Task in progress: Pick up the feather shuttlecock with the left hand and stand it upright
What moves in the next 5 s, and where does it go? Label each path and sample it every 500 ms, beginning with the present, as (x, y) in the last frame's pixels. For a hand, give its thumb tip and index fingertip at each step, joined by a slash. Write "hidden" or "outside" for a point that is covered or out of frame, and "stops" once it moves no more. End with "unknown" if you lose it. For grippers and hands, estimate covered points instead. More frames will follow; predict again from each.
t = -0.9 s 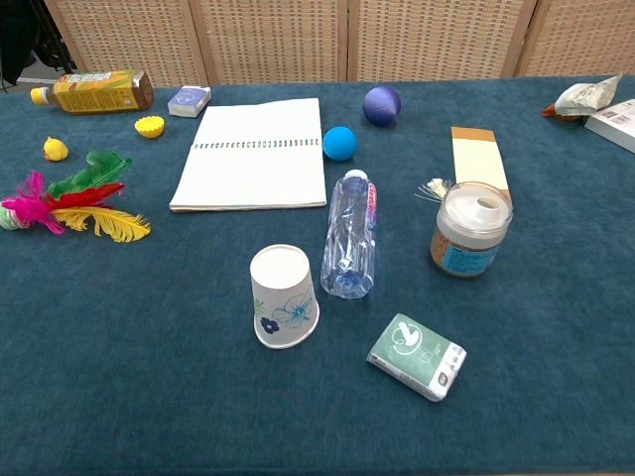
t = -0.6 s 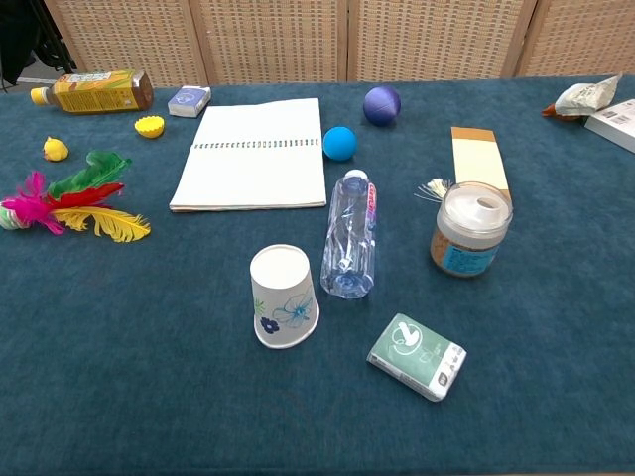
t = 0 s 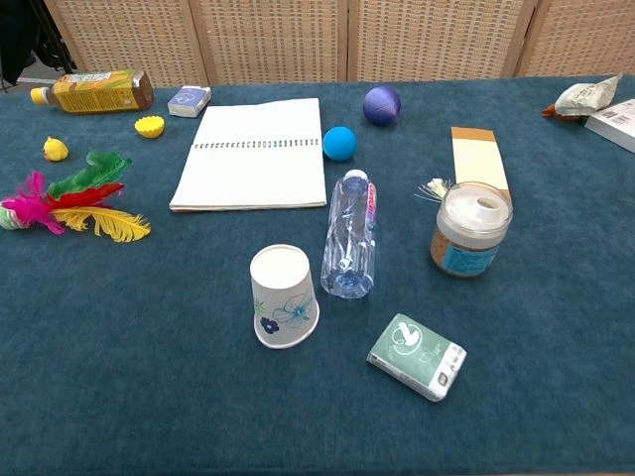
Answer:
colorful feather shuttlecock: (71, 200) (71, 200) (71, 200) (71, 200) (71, 200) (71, 200) (71, 200) (71, 200) (70, 199) (70, 185) (81, 155)
left robot hand: outside outside outside (36, 204)/(63, 151) (91, 211)/(112, 171) (108, 208)/(123, 176) (103, 209)/(115, 181) (106, 199)/(115, 181) (103, 194)/(103, 184) (102, 177)/(99, 171) (101, 134)/(96, 128)

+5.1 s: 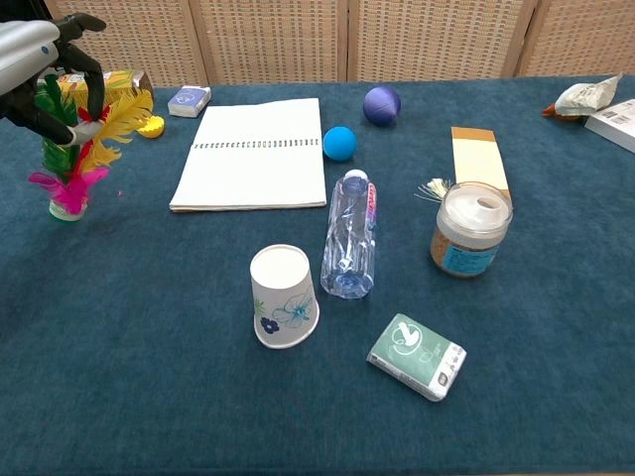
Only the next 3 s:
colorful feather shuttlecock: (83, 148) (71, 147) (87, 137) (80, 152) (72, 149) (50, 154) (52, 155)
left robot hand: (101, 124)/(95, 118) (87, 120)/(80, 114) (90, 111)/(81, 107) (84, 130)/(76, 123) (66, 113)/(61, 93) (43, 86)/(29, 57) outside

